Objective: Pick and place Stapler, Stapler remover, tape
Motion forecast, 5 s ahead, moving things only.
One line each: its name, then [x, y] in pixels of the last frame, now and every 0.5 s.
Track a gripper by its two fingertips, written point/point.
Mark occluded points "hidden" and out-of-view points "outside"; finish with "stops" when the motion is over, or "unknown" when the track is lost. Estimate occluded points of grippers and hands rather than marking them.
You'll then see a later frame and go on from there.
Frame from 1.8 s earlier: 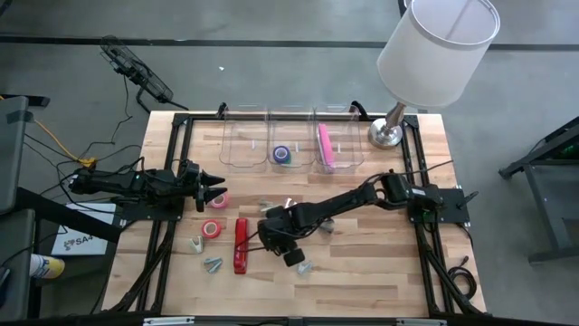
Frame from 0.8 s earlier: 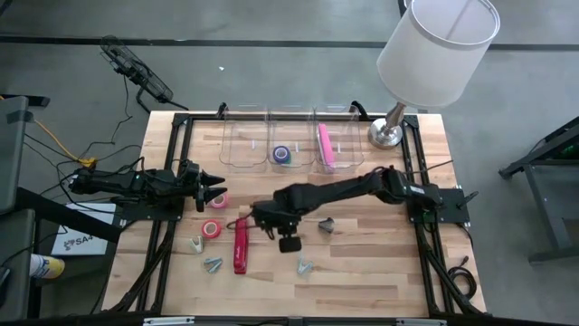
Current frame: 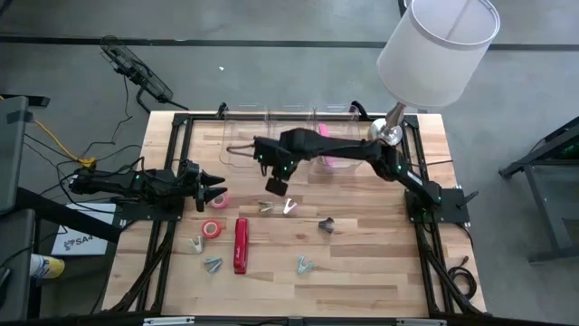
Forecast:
robot's right gripper: [280, 174]/[281, 172] [280, 143]/[281, 142] [279, 141]/[281, 140] [273, 140]/[275, 139] [272, 140]/[277, 139] [272, 137]/[277, 136] [271, 134]/[276, 132] [280, 142]/[284, 139] [314, 167]/[317, 162] [324, 189]/[326, 183] [324, 200]/[326, 185]

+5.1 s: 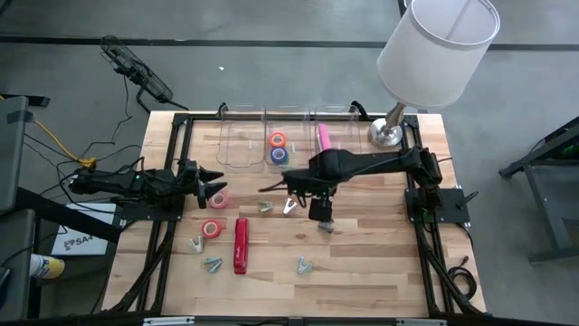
robot's right gripper: [324, 201]/[326, 185] [324, 204]/[326, 188] [328, 220]/[327, 205] [330, 231]/[329, 218] [327, 234]/[327, 215] [325, 234]/[326, 214] [336, 238]/[337, 219] [330, 233]/[331, 214] [331, 235]/[331, 217] [331, 231]/[331, 217] [331, 226]/[331, 221]

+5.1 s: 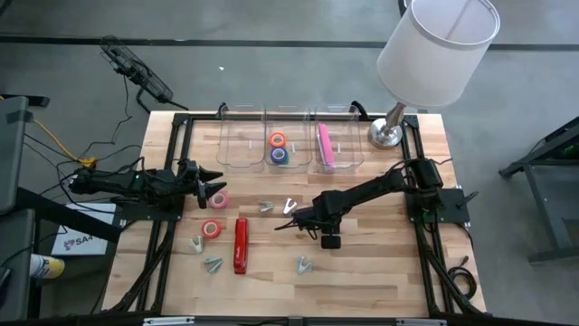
black metal staple remover: hidden hidden hidden hidden hidden hidden hidden [252, 180] [252, 179] [251, 170] [246, 153]
robot's left gripper: [222, 174]/[226, 183] [223, 175]/[226, 185] [225, 173]/[226, 184] [234, 170]/[235, 182] [249, 171]/[251, 185] [251, 170]/[254, 185] [252, 175]/[253, 181] [252, 176]/[253, 181] [252, 175]/[253, 180] [249, 166]/[251, 170] [238, 150]/[242, 154]
robot's right gripper: [331, 226]/[331, 221] [326, 229]/[326, 224] [299, 217]/[300, 212] [268, 189]/[269, 184] [259, 184]/[260, 179] [258, 184]/[258, 179] [257, 185]/[258, 179] [257, 184]/[258, 179] [257, 185]/[258, 177] [261, 182]/[263, 173] [284, 156]/[287, 148]

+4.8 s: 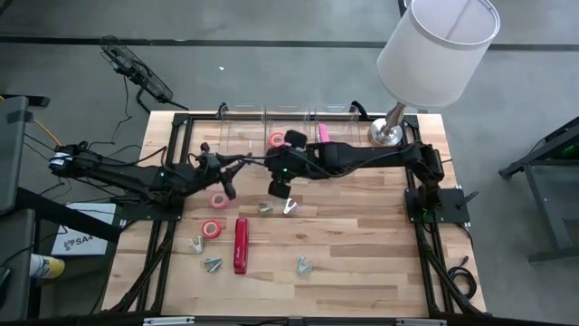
black metal staple remover: [248, 158] [242, 145] [240, 139] [237, 137] hidden hidden hidden hidden [242, 139] [242, 139] hidden
robot's left gripper: [242, 155]/[245, 159] [235, 142]/[239, 145] [234, 135]/[237, 137] [240, 130]/[244, 131] [239, 127]/[244, 129] [237, 124]/[242, 126] [238, 129]/[243, 131] [236, 132]/[240, 134] [235, 133]/[243, 137] [234, 117]/[243, 121] [238, 120]/[248, 126]
robot's right gripper: [270, 168]/[273, 159] [298, 152]/[302, 143] [309, 138]/[312, 130] [309, 126]/[312, 118] [316, 112]/[319, 105] [316, 110]/[319, 103] [315, 109]/[318, 102] [313, 109]/[317, 102] [310, 114]/[312, 107] [309, 118]/[310, 111] [316, 126]/[317, 119]

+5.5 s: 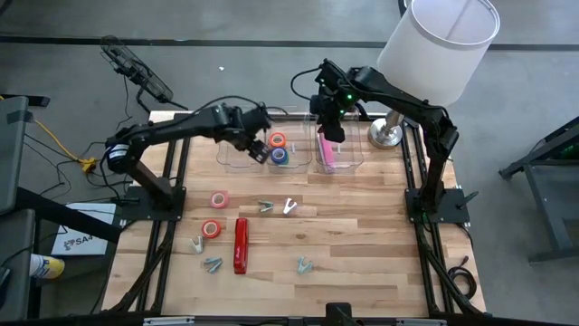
robot's left gripper: [249, 142]/[258, 149] [254, 156]/[260, 167] [252, 156]/[258, 167] [254, 160]/[259, 171] [255, 182]/[256, 193] [265, 192]/[264, 209] [266, 197]/[265, 214] [266, 198]/[266, 215] [263, 199]/[263, 216] [265, 198]/[265, 215] [264, 201]/[264, 211]
robot's right gripper: [319, 133]/[318, 126] [319, 134]/[318, 127] [330, 141]/[329, 134] [335, 152]/[335, 144] [346, 158]/[347, 151] stops

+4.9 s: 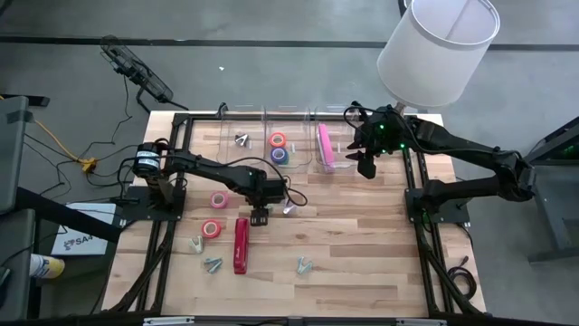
gray staple remover: [266, 206] [266, 206] hidden hidden hidden hidden hidden hidden [241, 149] stops
robot's left gripper: [264, 200]/[265, 212] [264, 204]/[264, 209] [261, 202]/[261, 208] [251, 186]/[252, 192] [241, 150]/[243, 155] [242, 139]/[246, 143] [237, 147]/[241, 150] [236, 150]/[241, 153] [234, 148]/[241, 153] [233, 149]/[241, 155] [236, 140]/[244, 146]

